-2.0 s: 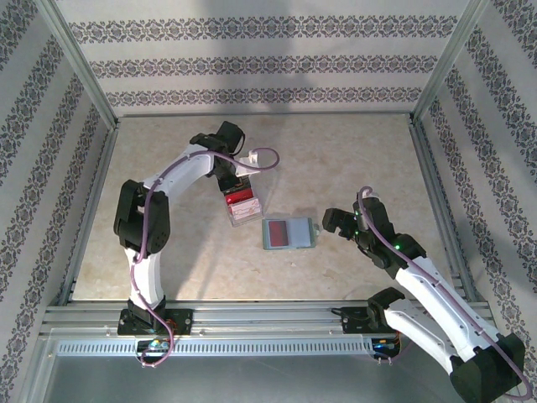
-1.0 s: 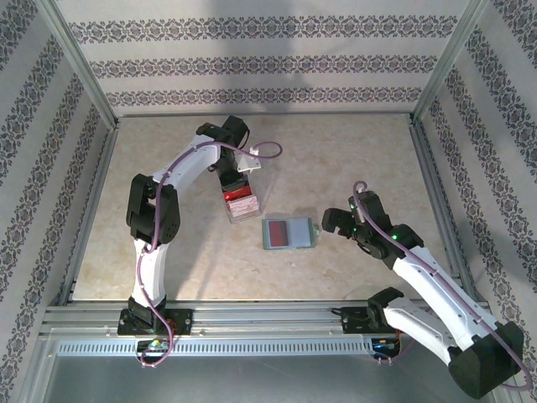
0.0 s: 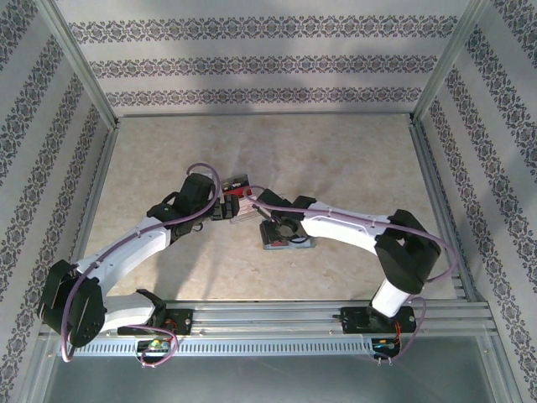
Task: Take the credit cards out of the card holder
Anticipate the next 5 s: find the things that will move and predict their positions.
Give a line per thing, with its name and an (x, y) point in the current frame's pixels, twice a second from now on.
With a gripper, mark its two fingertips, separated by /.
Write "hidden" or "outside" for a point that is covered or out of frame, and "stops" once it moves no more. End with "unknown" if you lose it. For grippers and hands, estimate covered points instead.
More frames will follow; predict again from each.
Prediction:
robot's left gripper: (204, 204)/(233, 202) (202, 208)/(230, 202) (205, 211)/(233, 205) (206, 212)/(234, 206) (222, 211)/(245, 209) (254, 222)/(263, 223) (263, 220)/(270, 220) (268, 221)/(274, 221) (266, 224)/(273, 224) (266, 226)/(273, 226) (269, 224)/(279, 224)
robot's right gripper: (270, 235)/(289, 231) (268, 240)/(287, 236) (267, 240)/(287, 236) (270, 237)/(285, 236) (271, 234)/(285, 236) (274, 234)/(287, 237) (277, 235)/(290, 237) (280, 236)/(292, 237) stops

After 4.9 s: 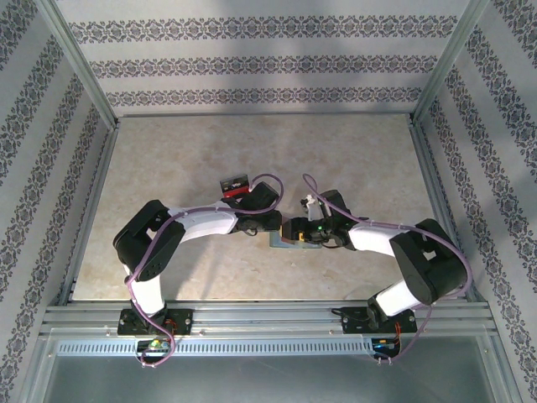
blue-green card holder: (295, 233) (300, 235) (303, 236) (305, 236) (305, 236) (305, 236) (305, 235) (307, 235) (308, 234) (304, 233) (297, 233)
robot's left gripper: (268, 223)/(278, 223) (275, 224)/(284, 224) (277, 225)/(286, 225) (277, 225)/(286, 225) (275, 226)/(284, 226) (265, 222)/(274, 221) (258, 223)/(267, 222) (258, 223)/(267, 222) (274, 220)/(285, 219) (281, 223)/(295, 222) (270, 216)/(284, 215)
robot's right gripper: (280, 232)/(292, 235) (287, 234)/(303, 234) (287, 240)/(305, 239) (294, 239)/(303, 239) (290, 237)/(312, 236) (284, 242)/(305, 239) (283, 239)/(305, 237) (287, 237)/(300, 237) (295, 232)/(304, 235) (298, 231)/(306, 235) (289, 230)/(296, 234)

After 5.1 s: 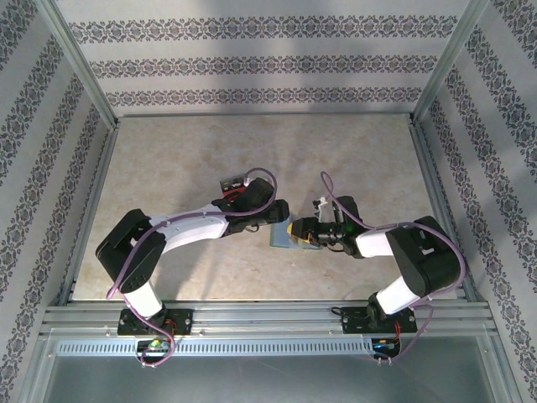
robot's left gripper: (269, 213)/(285, 211) (275, 216)/(287, 214) (276, 216)/(286, 214) (272, 219)/(281, 218) (273, 220)/(283, 219) (269, 221)/(275, 220) (269, 222)/(275, 220) (274, 228)/(280, 226) (273, 227)/(283, 225) (271, 228)/(284, 224) (268, 229)/(282, 226)
robot's right gripper: (288, 230)/(294, 234) (284, 228)/(289, 232) (285, 227)/(290, 231) (286, 226)/(291, 231) (287, 228)/(291, 231) (293, 230)/(294, 230) (297, 237)/(297, 237) (303, 234)/(303, 234) (309, 230)/(309, 230) stops

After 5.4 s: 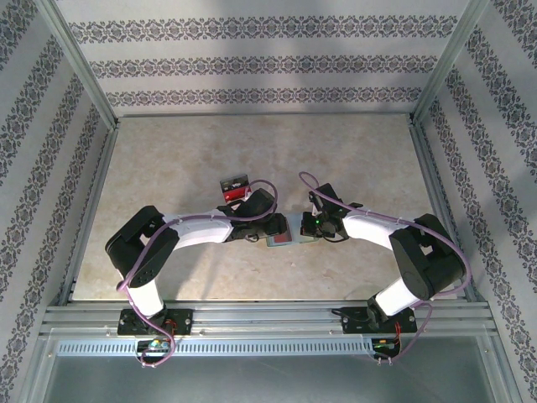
robot's left gripper: (270, 229)/(283, 227) (269, 229)/(283, 227) (271, 230)/(284, 227) (274, 228)/(289, 225) (273, 227)/(294, 223) (272, 229)/(293, 226) (279, 227)/(296, 226) (288, 218)/(302, 218) (280, 222)/(299, 220) (274, 224)/(288, 221) (272, 225)/(285, 223)

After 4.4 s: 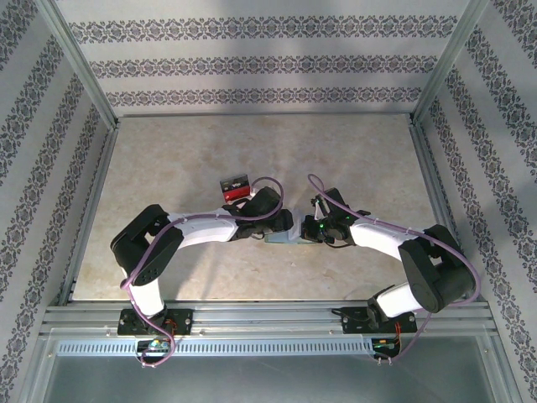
robot's left gripper: (274, 224)/(288, 221) (272, 225)/(285, 222) (273, 225)/(285, 223) (272, 226)/(285, 224) (272, 227)/(285, 224) (272, 228)/(284, 225) (267, 226)/(284, 223) (264, 223)/(280, 220) (265, 226)/(276, 223) stops
robot's right gripper: (301, 233)/(302, 233) (298, 225)/(302, 226) (289, 212)/(295, 216) (289, 214)/(294, 218) (292, 214)/(294, 216) (294, 215)/(296, 216) (294, 216)/(297, 218) (287, 221)/(289, 223) (285, 218)/(289, 220) stops

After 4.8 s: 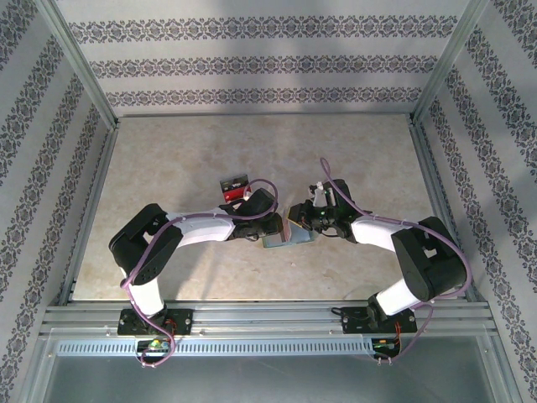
robot's left gripper: (268, 228)/(278, 226) (268, 228)/(278, 226) (260, 225)/(272, 222) (261, 223)/(278, 219) (261, 226)/(282, 223) (267, 233)/(289, 235) (262, 236)/(285, 239) (259, 234)/(283, 237) (258, 234)/(281, 236) (257, 234)/(281, 236) (262, 233)/(277, 234)
robot's right gripper: (286, 216)/(288, 217) (283, 217)/(285, 218) (283, 217)/(286, 219) (283, 217)/(286, 219) (283, 218)/(286, 219) (283, 217)/(285, 219) (283, 217)/(285, 219) (284, 214)/(289, 217) (285, 219)/(291, 223) (287, 225)/(291, 227) (291, 226)/(296, 228)

